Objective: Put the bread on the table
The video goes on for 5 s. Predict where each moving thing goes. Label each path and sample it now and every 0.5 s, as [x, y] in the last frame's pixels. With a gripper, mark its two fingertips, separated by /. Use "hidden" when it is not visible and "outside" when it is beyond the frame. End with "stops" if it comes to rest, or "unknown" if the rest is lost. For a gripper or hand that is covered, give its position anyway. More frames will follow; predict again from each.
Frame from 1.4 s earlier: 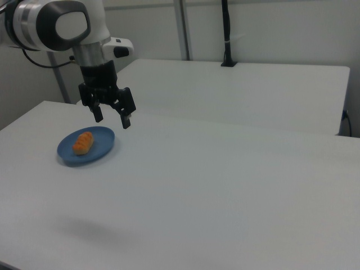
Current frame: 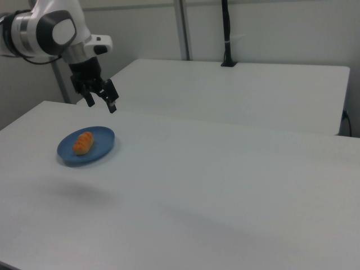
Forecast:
bread roll: [83, 143] [83, 143] [83, 143] [83, 143] [82, 143] [81, 142] [79, 128] [85, 118] [126, 127] [167, 136] [171, 146]
gripper: [114, 111]/[94, 106] [96, 113]/[76, 109] [86, 128]/[67, 125] [93, 138]/[74, 136] [95, 143]/[76, 141] [87, 144]/[74, 145] [83, 135]/[77, 136] [82, 118]/[76, 118] [119, 121]/[113, 121] [170, 138]/[163, 138] [178, 152]/[169, 152]

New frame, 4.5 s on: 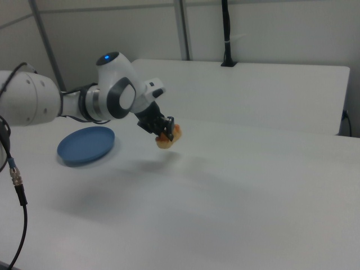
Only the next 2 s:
bread roll: [169, 136] [171, 146] [173, 154] stops
gripper: [171, 139]/[164, 138] [178, 152]/[169, 152] [183, 151]/[163, 151] [178, 137]/[157, 137] [151, 121]/[128, 118]

